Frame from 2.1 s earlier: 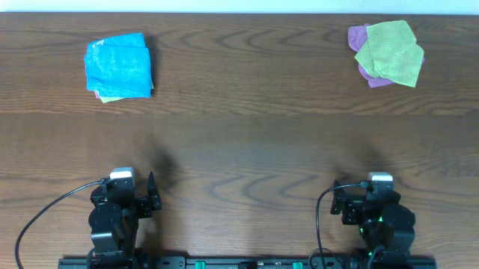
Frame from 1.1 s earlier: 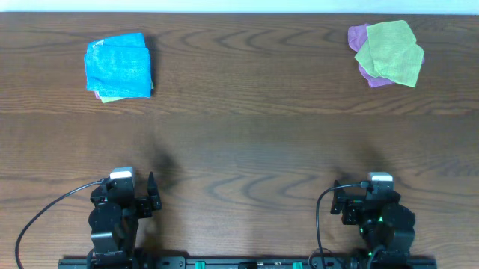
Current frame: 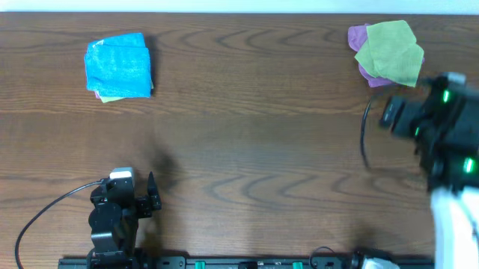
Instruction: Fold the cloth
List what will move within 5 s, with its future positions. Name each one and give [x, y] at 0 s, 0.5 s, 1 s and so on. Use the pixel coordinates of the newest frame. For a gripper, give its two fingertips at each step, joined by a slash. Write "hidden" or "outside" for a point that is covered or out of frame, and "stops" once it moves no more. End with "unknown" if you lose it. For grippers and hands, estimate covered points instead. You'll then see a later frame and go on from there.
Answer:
green cloth: [391, 52] [391, 52] [391, 52] [389, 52] [387, 50] [382, 54] [317, 84] [276, 108] [262, 120] stops
robot's right gripper: [390, 96]/[436, 108] [397, 44]/[437, 54] [380, 46]/[414, 54] [375, 59]/[394, 63] [380, 68]/[380, 68] [382, 43]/[382, 43] [304, 63]/[304, 63] [224, 143]/[232, 136] [225, 153]/[246, 127] [236, 165]/[253, 140] [240, 167]/[259, 143]

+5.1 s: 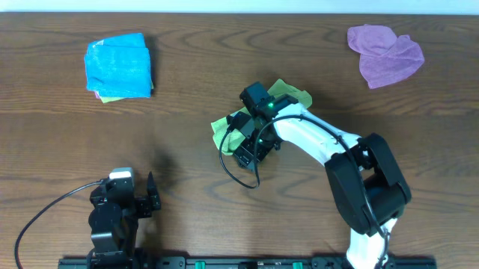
green cloth: [261, 117] [262, 118] [265, 121] [268, 123] [268, 123] [268, 123] [268, 123] [268, 123] [278, 130] [294, 143] [305, 153]
robot's right gripper: [241, 166]/[260, 143] [245, 164]/[265, 145] [275, 158]/[275, 158] [284, 146]/[297, 141] [282, 142]/[297, 146] [281, 156]/[291, 162] [283, 149]/[292, 155] [275, 147]/[282, 152] [289, 157]/[289, 157] [335, 184]/[335, 184] [342, 174]/[342, 174]

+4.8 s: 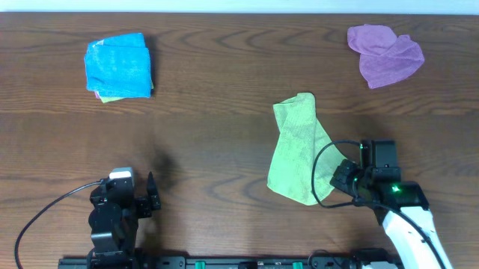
green cloth: [305, 153] [305, 153] [305, 153] [305, 153] [305, 153] [305, 153] [306, 153] [308, 152] [307, 149] [296, 121] [285, 91]
robot's left gripper: [112, 178]/[150, 174] [112, 177]/[150, 174] [128, 166]/[162, 160] [192, 140]/[213, 126] [244, 165]/[266, 153] [258, 173]/[280, 159] [273, 185]/[297, 169] [279, 178]/[283, 176] [275, 167]/[275, 166] [260, 108]/[261, 108] [235, 58]/[235, 57]
robot's right gripper: [342, 175]/[342, 175] [342, 175]/[342, 175] [343, 178]/[343, 178] [343, 178]/[343, 178] [343, 178]/[343, 178] [343, 178]/[343, 178] [343, 178]/[343, 178] [343, 178]/[343, 178] [343, 177]/[343, 177] [337, 142]/[337, 142] [334, 73]/[334, 73]

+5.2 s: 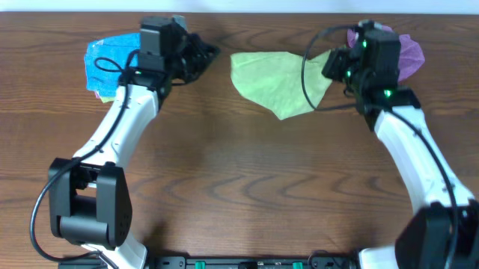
green cloth: [281, 81] [289, 79] [295, 78] [295, 78] [294, 78] [293, 80] [292, 81] [279, 64] [269, 51] [265, 45] [263, 52]
robot's left gripper: [217, 49]/[217, 48] [209, 55]/[216, 45] [254, 67]/[257, 49] [266, 47]/[271, 27] [281, 64]/[288, 46] [278, 61]/[284, 45] [281, 48]/[281, 47] [261, 32]/[262, 31] [236, 6]/[236, 6] [232, 5]/[232, 5] [225, 45]/[226, 44]
robot's right gripper: [332, 51]/[332, 51] [315, 36]/[315, 36] [315, 46]/[315, 46] [312, 48]/[312, 48] [305, 52]/[305, 52] [308, 51]/[308, 51] [307, 57]/[307, 57] [307, 47]/[307, 47] [301, 18]/[301, 18] [300, 6]/[300, 6] [302, 43]/[302, 43]

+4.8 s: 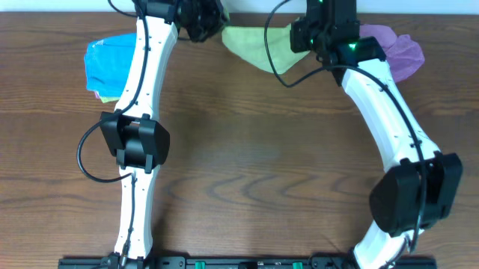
green cloth: [265, 46] [261, 61] [263, 73] [272, 85] [275, 93] [266, 105] [260, 120] [259, 133] [257, 145] [254, 143] [250, 137]
robot's left gripper: [228, 27]/[228, 26] [223, 62]/[223, 62] [224, 81]/[224, 80] [236, 81]/[237, 80] [250, 91]/[250, 90] [235, 120]/[235, 120] [233, 154]/[234, 154] [234, 185]/[234, 185] [221, 199]/[222, 199] [215, 196]/[215, 196] [216, 161]/[216, 160]
robot's right gripper: [299, 27]/[299, 27] [303, 58]/[303, 58] [305, 81]/[305, 81] [305, 89]/[305, 89] [308, 90]/[308, 90] [309, 93]/[309, 93] [309, 120]/[309, 120] [301, 155]/[301, 155] [301, 172]/[301, 172] [298, 164]/[298, 164] [295, 132]/[295, 132]

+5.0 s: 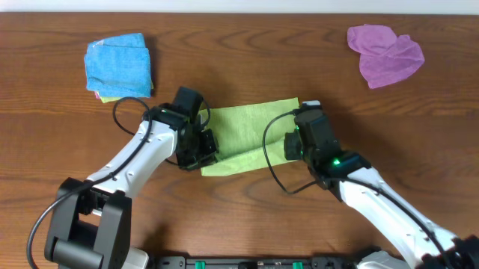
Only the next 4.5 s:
green cloth: [250, 137] [249, 132] [248, 129] [248, 128] [247, 126] [245, 124] stops
robot's left gripper: [216, 161]/[216, 160] [213, 135]/[214, 135] [205, 131]/[205, 130] [205, 126]/[205, 126] [204, 118]/[204, 118] [199, 118]/[209, 113] [192, 115]/[208, 108] [187, 134]/[200, 127] [193, 155]/[205, 142] [216, 131]/[216, 131]
robot's right gripper: [295, 132]/[295, 132] [298, 113]/[298, 113] [290, 104]/[290, 104] [287, 99]/[287, 99] [284, 95]/[284, 95] [279, 92]/[294, 90] [288, 88]/[306, 87] [295, 112]/[314, 114] [295, 121]/[315, 127] [292, 123]/[312, 129]

